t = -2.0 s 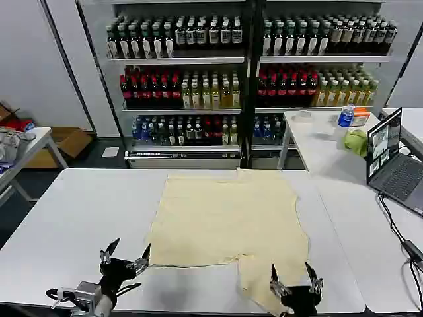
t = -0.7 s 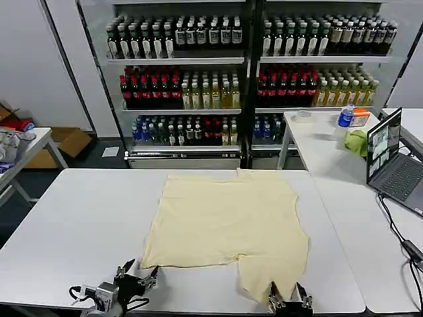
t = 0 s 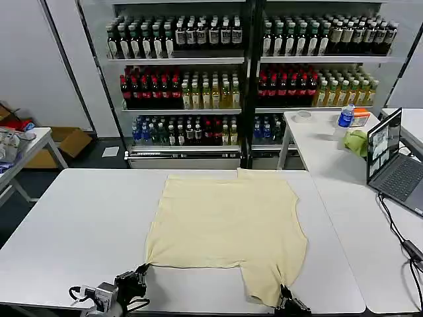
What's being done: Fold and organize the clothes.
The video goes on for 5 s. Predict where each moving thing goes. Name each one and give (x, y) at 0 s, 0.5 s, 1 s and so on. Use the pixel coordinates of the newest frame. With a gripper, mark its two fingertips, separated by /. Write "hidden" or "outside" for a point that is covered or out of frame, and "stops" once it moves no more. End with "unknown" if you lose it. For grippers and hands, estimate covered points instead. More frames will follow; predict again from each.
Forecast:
pale yellow T-shirt: (233, 228) (232, 227) (231, 226) (229, 222) (227, 215) (227, 212) stops
robot's left gripper: (148, 266)/(149, 266) (145, 261)/(146, 261) (141, 259)/(142, 259) (144, 253)/(145, 253) (145, 240)/(145, 241) (147, 227)/(148, 228) (153, 220)/(154, 220) (147, 215)/(167, 224) (141, 225)/(161, 232) (139, 235)/(160, 241) (152, 241)/(152, 241)
robot's right gripper: (279, 287)/(279, 287) (289, 272)/(289, 272) (299, 260)/(299, 260) (295, 230)/(295, 230) (284, 209)/(284, 209) (280, 208)/(280, 208) (277, 213)/(277, 213) (268, 217)/(289, 212) (281, 224)/(305, 221) (285, 237)/(308, 235) (295, 237)/(295, 237)

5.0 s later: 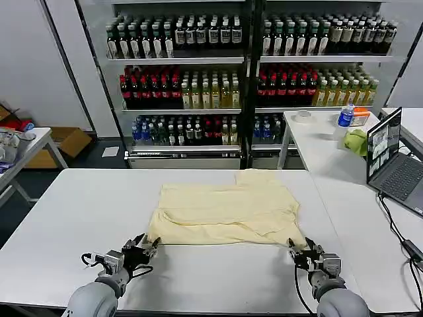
pale yellow T-shirt: (227, 211) (225, 213) (223, 218) (223, 227) (221, 239) (217, 249) (215, 252) stops
robot's left gripper: (152, 241)/(152, 241) (151, 242)/(151, 242) (148, 246)/(148, 246) (146, 258)/(147, 258) (138, 276)/(139, 276) (129, 290)/(130, 291) (106, 280)/(133, 286) (107, 251)/(132, 256) (118, 225)/(141, 228) (132, 212)/(153, 214) (144, 213)/(153, 214)
robot's right gripper: (295, 237)/(295, 237) (296, 237)/(296, 237) (298, 243)/(298, 243) (300, 257)/(300, 257) (300, 275)/(300, 275) (287, 291)/(309, 282) (287, 277)/(313, 267) (277, 235)/(301, 230) (261, 203)/(282, 200) (250, 191)/(269, 188) (244, 191)/(262, 189)

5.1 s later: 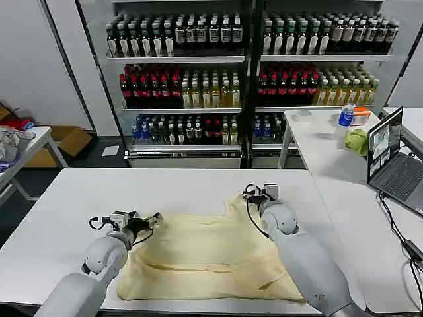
pale yellow T-shirt: (215, 253) (215, 253) (215, 253) (213, 253) (211, 258) (210, 262) (210, 266) (210, 270) stops
robot's left gripper: (149, 214)/(149, 214) (151, 217)/(151, 217) (150, 217)/(150, 217) (142, 212)/(142, 212) (137, 221)/(138, 221) (140, 237)/(141, 237) (139, 248)/(140, 248) (127, 252)/(147, 255) (122, 252)/(145, 253) (127, 262)/(140, 261) (135, 269)/(136, 269)
robot's right gripper: (244, 193)/(261, 191) (251, 196)/(251, 196) (251, 193)/(251, 193) (258, 184)/(258, 184) (265, 202)/(265, 202) (273, 220)/(273, 220) (276, 242)/(276, 242) (264, 251)/(287, 247) stops

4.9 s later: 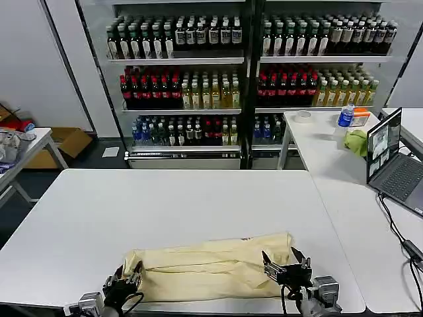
pale yellow T-shirt: (210, 270) (202, 269) (171, 265) (138, 260) (158, 259) (170, 260) (172, 261) stops
robot's left gripper: (135, 269)/(136, 268) (132, 264)/(132, 264) (83, 249)/(83, 249) (71, 232)/(72, 232) (126, 225)/(126, 225) (166, 230)/(166, 230) (185, 238)/(202, 231) (186, 236)/(202, 229) (133, 245)/(151, 238) (120, 256)/(138, 248) (132, 256)/(150, 248)
robot's right gripper: (262, 250)/(286, 247) (262, 249)/(287, 245) (263, 246)/(288, 241) (262, 245)/(287, 241) (260, 244)/(284, 240) (259, 241)/(283, 237) stops

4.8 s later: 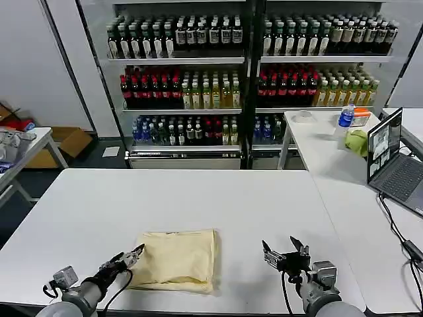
pale yellow T-shirt: (172, 261) (174, 261) (176, 262) (169, 258) (114, 245) (83, 237) (99, 238) (140, 237) (171, 232) (179, 233) (179, 233)
robot's left gripper: (127, 256)/(144, 248) (143, 257)/(157, 250) (151, 252)/(152, 252) (149, 241)/(149, 241) (98, 230)/(99, 229) (45, 198)/(46, 197) (120, 231)/(121, 231) (177, 229)/(178, 229) (205, 216)/(226, 220) (197, 204)/(218, 204) (136, 209)/(158, 204)
robot's right gripper: (262, 240)/(285, 236) (262, 239)/(286, 235) (262, 239)/(285, 236) (262, 238)/(285, 235) (262, 236)/(286, 233) (261, 234)/(285, 231) (261, 236)/(284, 233) (262, 235)/(285, 232) (262, 231)/(285, 228) (254, 224)/(276, 221) (225, 208)/(245, 209)

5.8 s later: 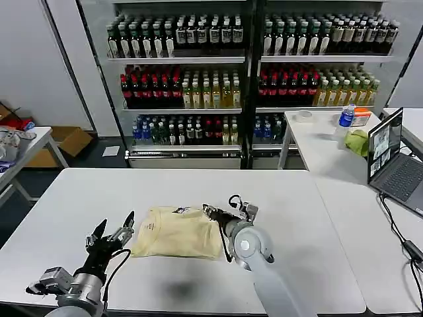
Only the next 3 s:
pale yellow T-shirt: (179, 233) (183, 230) (200, 223) stops
robot's right gripper: (208, 206)/(208, 206) (214, 205)/(214, 205) (229, 200)/(229, 200) (228, 189)/(246, 190) (246, 194)/(268, 191) (254, 213)/(279, 209) (255, 220)/(280, 215)

